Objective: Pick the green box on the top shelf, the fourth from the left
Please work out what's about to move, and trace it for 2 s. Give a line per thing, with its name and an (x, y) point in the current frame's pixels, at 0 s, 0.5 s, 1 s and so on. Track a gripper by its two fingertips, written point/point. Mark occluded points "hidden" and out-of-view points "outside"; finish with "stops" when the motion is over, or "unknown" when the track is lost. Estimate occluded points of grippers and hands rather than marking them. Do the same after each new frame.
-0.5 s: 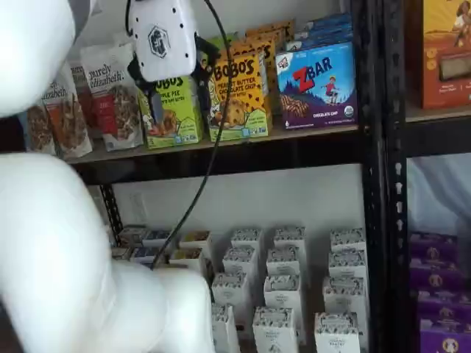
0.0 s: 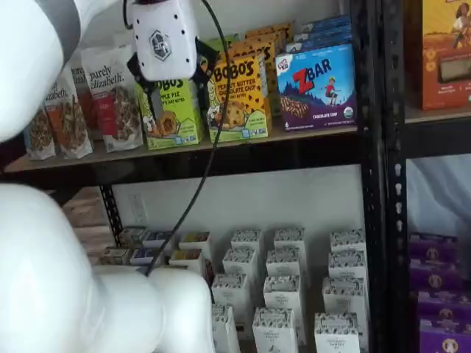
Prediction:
white gripper with black fingers: (158, 121)/(204, 113) (156, 120)/(203, 111) (154, 116)/(199, 109) (150, 109)/(193, 103) (146, 103)/(187, 97)

